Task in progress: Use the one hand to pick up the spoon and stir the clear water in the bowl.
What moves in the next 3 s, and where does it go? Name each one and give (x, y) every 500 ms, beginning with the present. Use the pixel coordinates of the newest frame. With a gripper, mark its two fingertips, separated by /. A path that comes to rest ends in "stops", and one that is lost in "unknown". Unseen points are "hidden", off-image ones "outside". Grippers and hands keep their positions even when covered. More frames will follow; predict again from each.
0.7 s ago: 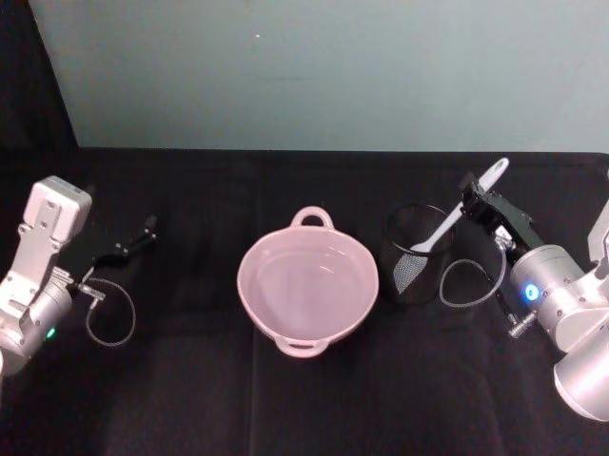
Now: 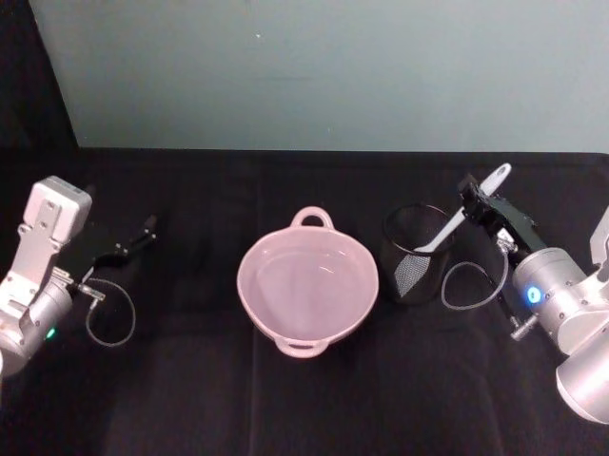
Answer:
robot's right gripper: (465, 182)/(477, 187) (449, 178)/(485, 189) (451, 193)/(509, 195) (502, 218)/(570, 207) (518, 236)/(586, 224) (516, 240)/(582, 230) (515, 240)/(582, 229)

